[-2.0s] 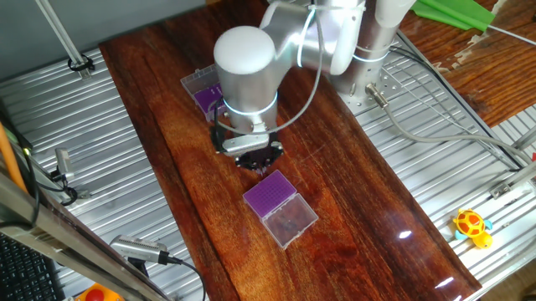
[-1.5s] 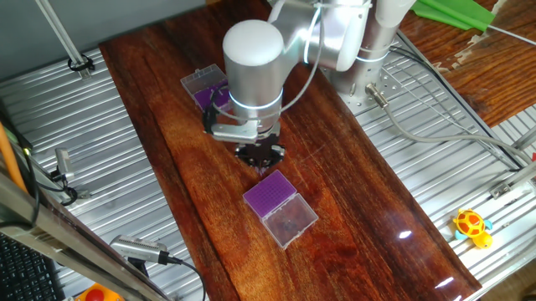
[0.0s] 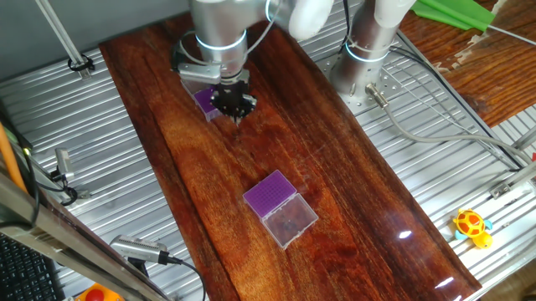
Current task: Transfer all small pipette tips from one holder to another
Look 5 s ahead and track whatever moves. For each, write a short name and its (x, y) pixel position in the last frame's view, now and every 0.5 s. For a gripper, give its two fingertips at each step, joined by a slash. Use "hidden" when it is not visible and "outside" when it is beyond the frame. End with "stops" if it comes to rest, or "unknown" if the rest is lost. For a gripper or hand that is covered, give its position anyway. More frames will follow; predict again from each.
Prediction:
small clear pipette tip: (238, 125) (235, 123) (224, 100) (213, 88) stops
gripper: (237, 120)/(236, 120) (235, 119)/(234, 118) (223, 94)/(222, 94) (213, 85)/(212, 85) stops

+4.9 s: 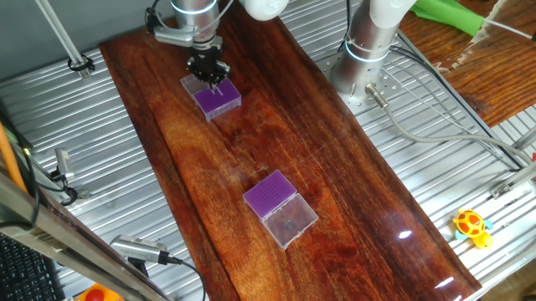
gripper: (213, 88)/(212, 87) (213, 88)/(212, 87) (214, 88)/(213, 88) (214, 89)/(213, 89) (214, 91)/(213, 91) (218, 92)/(208, 90) (221, 105)/(215, 103) (224, 111)/(224, 111) (221, 111)/(221, 111) (203, 115)/(203, 115) (204, 115)/(204, 115)

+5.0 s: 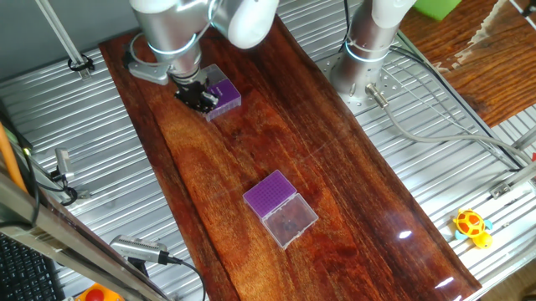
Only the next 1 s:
gripper: (204, 115)/(204, 115) (210, 127)/(210, 127) (195, 129)/(195, 129)

